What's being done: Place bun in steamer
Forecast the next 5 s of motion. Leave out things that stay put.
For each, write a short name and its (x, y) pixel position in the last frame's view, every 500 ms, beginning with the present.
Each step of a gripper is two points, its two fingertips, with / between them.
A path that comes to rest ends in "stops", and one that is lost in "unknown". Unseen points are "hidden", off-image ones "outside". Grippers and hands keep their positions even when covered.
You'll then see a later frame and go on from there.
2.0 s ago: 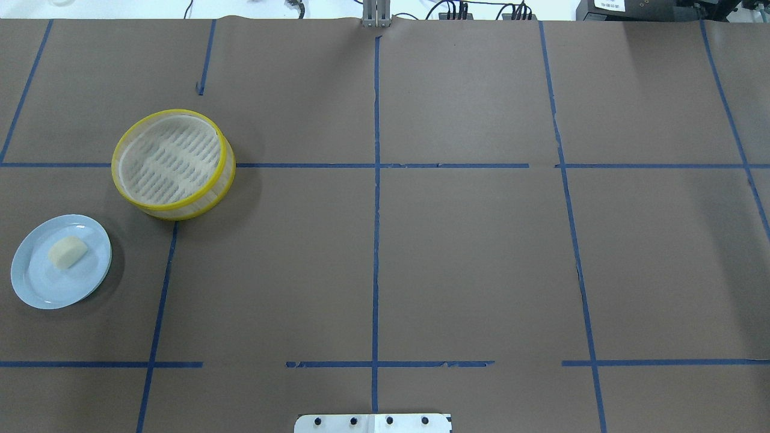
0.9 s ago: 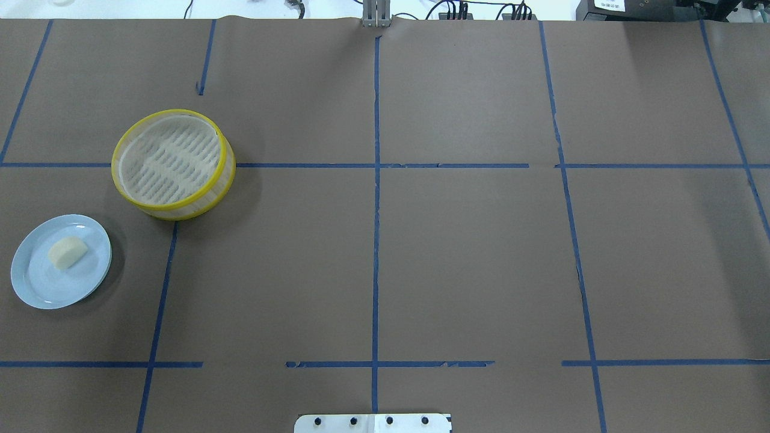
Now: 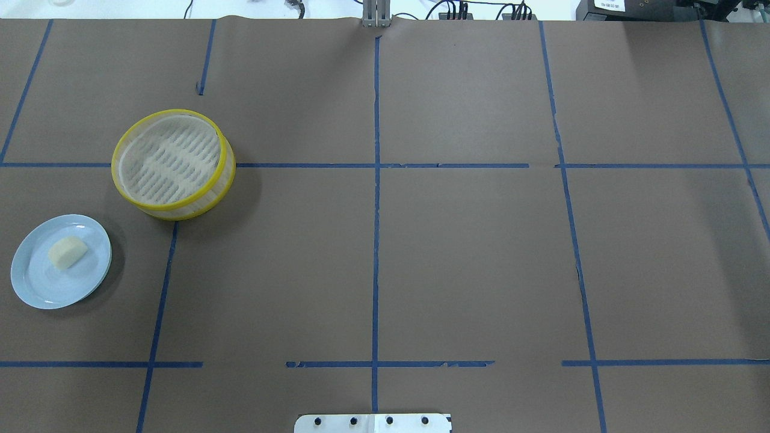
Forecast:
robot's left gripper: outside outside outside outside/(31, 207) (17, 229)/(64, 233) (29, 245)/(75, 248) (31, 253)/(76, 256) (41, 255)/(86, 259) (50, 249)/(94, 254) (46, 252)/(89, 257) (49, 254)/(84, 259)

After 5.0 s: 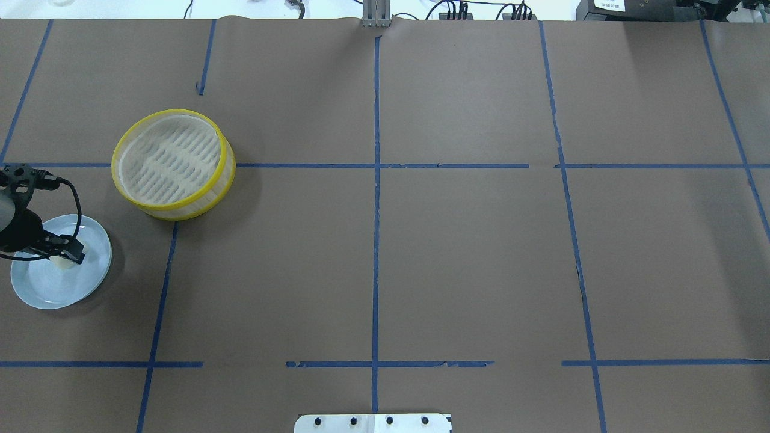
white bun: (67, 251) (71, 251) (61, 249) (21, 197) (77, 136) (137, 138) (163, 154) (168, 159) stops
robot's left gripper: (49, 254)/(84, 259) (65, 256)/(74, 258) (58, 254)/(66, 255) (11, 202)/(21, 203) (60, 130)/(70, 131) (143, 143)/(151, 144) (160, 161)/(168, 162) (162, 162)/(172, 164) (151, 159)/(182, 164) (125, 129)/(169, 138) outside/(44, 84)

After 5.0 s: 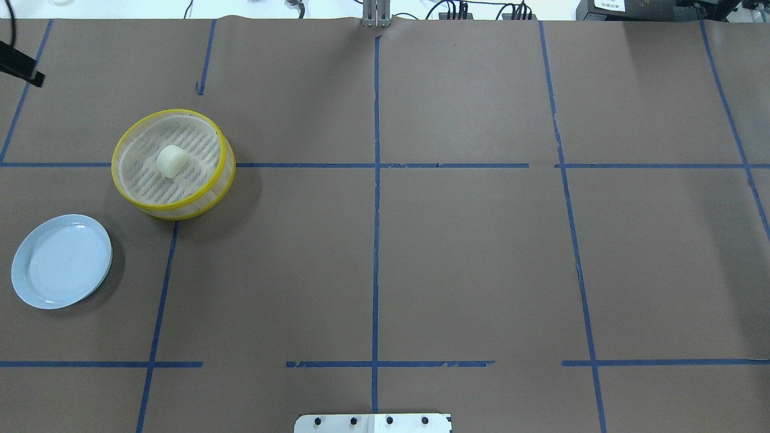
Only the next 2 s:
robot's left gripper: outside/(44, 84) outside outside outside outside

